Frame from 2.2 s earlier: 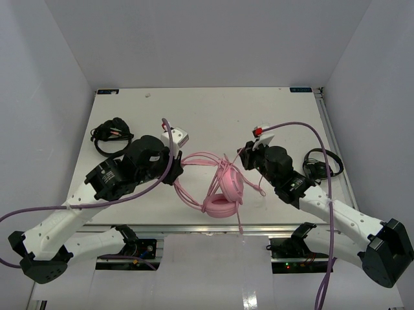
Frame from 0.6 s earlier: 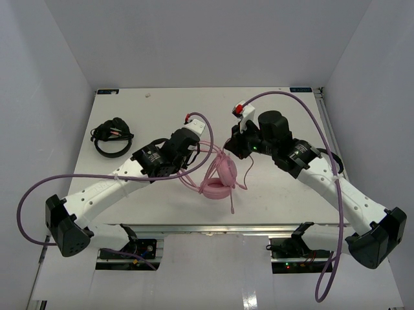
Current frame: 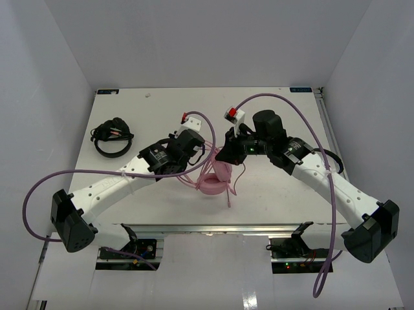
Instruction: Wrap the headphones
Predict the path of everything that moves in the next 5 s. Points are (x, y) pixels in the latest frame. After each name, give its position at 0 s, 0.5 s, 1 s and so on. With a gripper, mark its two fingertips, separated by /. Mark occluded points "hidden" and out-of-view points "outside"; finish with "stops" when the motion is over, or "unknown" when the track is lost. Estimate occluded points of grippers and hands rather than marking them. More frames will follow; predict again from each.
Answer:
pink headphones with cable: (208, 169) (205, 164) (203, 155) (199, 143) (199, 138) (197, 136) (196, 138) (195, 139) stops
robot's left gripper: (173, 151)/(176, 152) (171, 151)/(174, 151) (171, 148)/(173, 148) (164, 144)/(167, 143) (160, 143)/(163, 142) (159, 144)/(161, 143) (159, 149)/(162, 147) (158, 150)/(161, 149) (159, 152)/(161, 151) (158, 154)/(161, 152) (159, 149)/(162, 148)
robot's right gripper: (215, 158)/(215, 158) (208, 167)/(208, 166) (203, 173)/(204, 173) (200, 170)/(200, 170) (197, 170)/(198, 169) (200, 169)/(201, 168) (193, 175)/(196, 172) (192, 175)/(197, 171) (194, 177)/(198, 171) (195, 186)/(200, 178) (194, 185)/(200, 174)

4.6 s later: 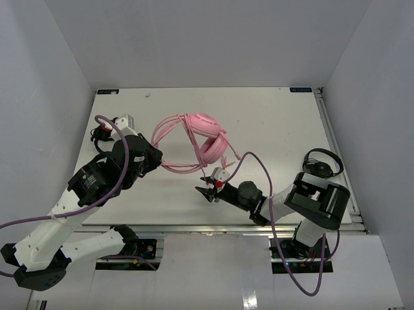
pink headphones with cable: (193, 142) (193, 140) (192, 140) (193, 139) (193, 138) (189, 136) (178, 132) (192, 145) (207, 169) (212, 170) (212, 165)
robot's left gripper: (158, 153)/(161, 152) (159, 150)/(162, 148) (157, 152)/(159, 151) (157, 149)/(159, 148) (158, 150)/(161, 148) (156, 147)/(158, 146) (141, 143)/(143, 141) (151, 145)/(154, 144) (171, 162)/(173, 163) (181, 158)/(183, 160) (179, 152)/(182, 153)
robot's right gripper: (195, 186)/(200, 178) (194, 187)/(200, 175) (195, 185)/(202, 173) (199, 184)/(207, 172) (195, 185)/(202, 173) (203, 183)/(206, 180) (215, 180)/(215, 180) (219, 175)/(219, 175) (233, 136)/(233, 136) (230, 140)/(230, 140) (232, 145)/(232, 145)

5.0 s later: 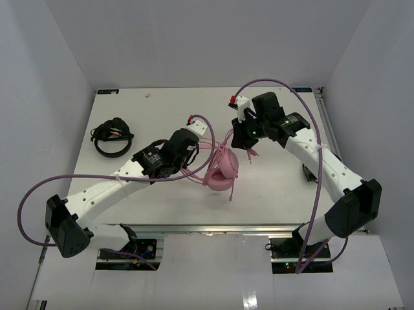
pink headphones with cable: (212, 165) (210, 164) (207, 165) (207, 169) (207, 167) (207, 166) (206, 164) (205, 161) (205, 158) stops
robot's left gripper: (179, 152)/(182, 153) (176, 148)/(178, 149) (172, 148)/(175, 149) (173, 154)/(176, 154) (175, 156)/(178, 157) (176, 159)/(179, 159) (174, 162)/(176, 162) (173, 160)/(176, 160) stops
robot's right gripper: (232, 145)/(232, 145) (228, 147)/(228, 147) (218, 150)/(218, 150) (213, 157)/(214, 157) (210, 161)/(211, 160) (213, 162)/(215, 162) (212, 164)/(215, 163) (211, 165)/(215, 164) (211, 164)/(216, 163) (212, 159)/(218, 158) (215, 158)/(220, 157)

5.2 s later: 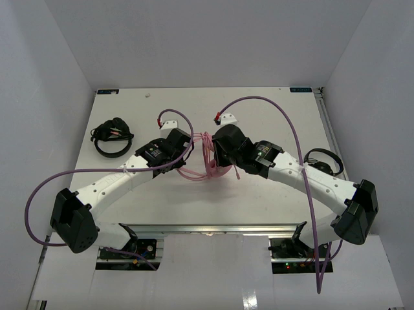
robot's left gripper: (174, 160)/(177, 159) (174, 159)/(177, 159) (174, 158)/(176, 157) (174, 157)/(176, 157) (174, 157)/(176, 157) (173, 157)/(175, 156) (173, 156)/(175, 156) (172, 156)/(175, 156) (174, 166)/(176, 166) (179, 166)/(181, 166) (180, 166)/(182, 166)
robot's right gripper: (215, 157)/(220, 156) (215, 160)/(216, 160) (214, 162)/(215, 162) (217, 163)/(220, 162) (209, 164)/(212, 162) (211, 164)/(213, 163) (213, 163)/(215, 163) (223, 166)/(226, 165) (232, 171)/(236, 170) (217, 169)/(223, 166) (209, 166)/(215, 163)

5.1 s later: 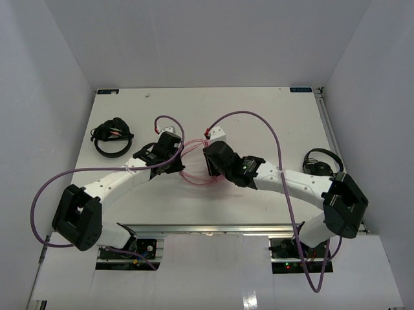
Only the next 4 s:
robot's left gripper: (180, 167)/(182, 166) (184, 171)/(186, 170) (180, 168)/(196, 164) (172, 158)/(189, 153) (170, 159)/(187, 154) (170, 158)/(187, 154) (171, 147)/(189, 144) (172, 152)/(189, 155) (164, 167)/(179, 174)
robot's right gripper: (209, 164)/(215, 162) (211, 163)/(214, 162) (209, 162)/(211, 162) (209, 162)/(213, 161) (210, 161)/(216, 159) (209, 160)/(217, 157) (207, 151)/(221, 147) (242, 159)/(264, 153) (252, 175)/(273, 169)

